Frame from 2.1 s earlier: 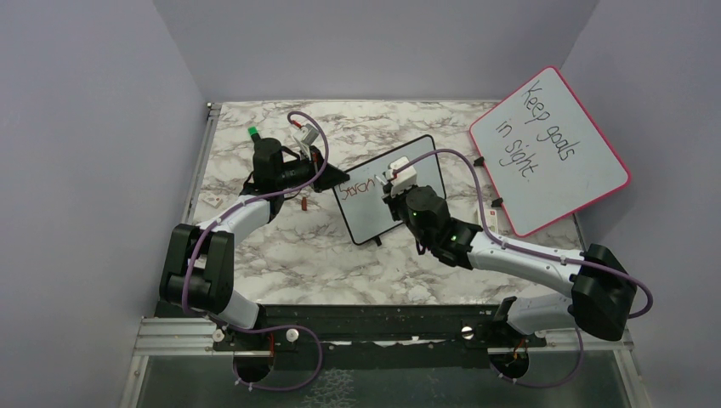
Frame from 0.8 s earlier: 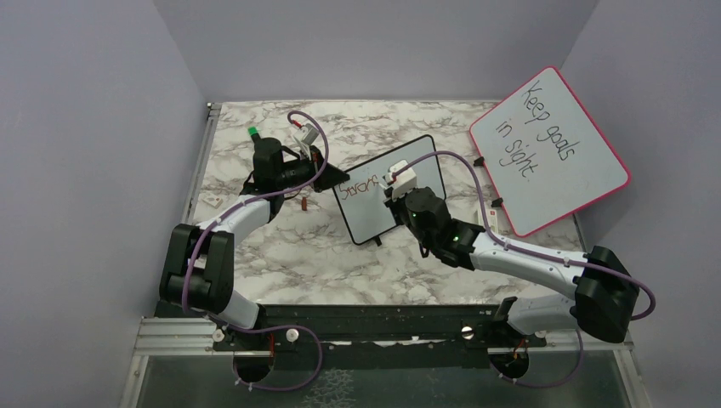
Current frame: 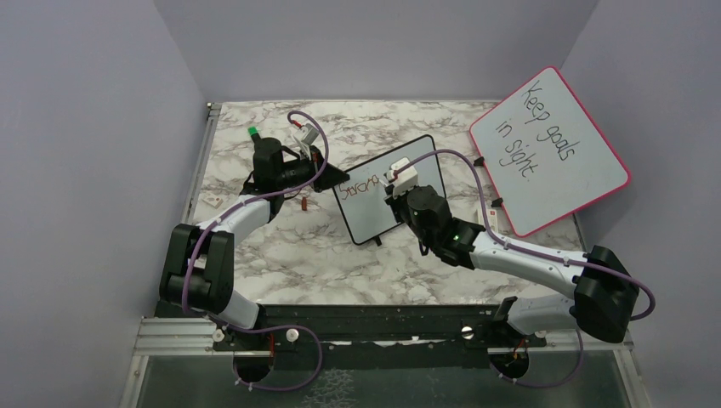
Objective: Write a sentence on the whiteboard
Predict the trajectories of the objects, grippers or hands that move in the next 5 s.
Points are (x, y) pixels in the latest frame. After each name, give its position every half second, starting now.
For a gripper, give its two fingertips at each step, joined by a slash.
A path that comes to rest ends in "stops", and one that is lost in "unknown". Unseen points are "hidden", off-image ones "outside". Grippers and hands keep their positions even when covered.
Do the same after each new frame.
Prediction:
robot's right gripper: (389, 190)/(392, 188) (389, 191)/(392, 189) (390, 196)/(393, 194) (390, 202)/(393, 200) (387, 205)/(390, 203) (389, 194)/(393, 192) (393, 188)/(397, 186) (392, 189)/(395, 187) (394, 188)/(397, 186) stops

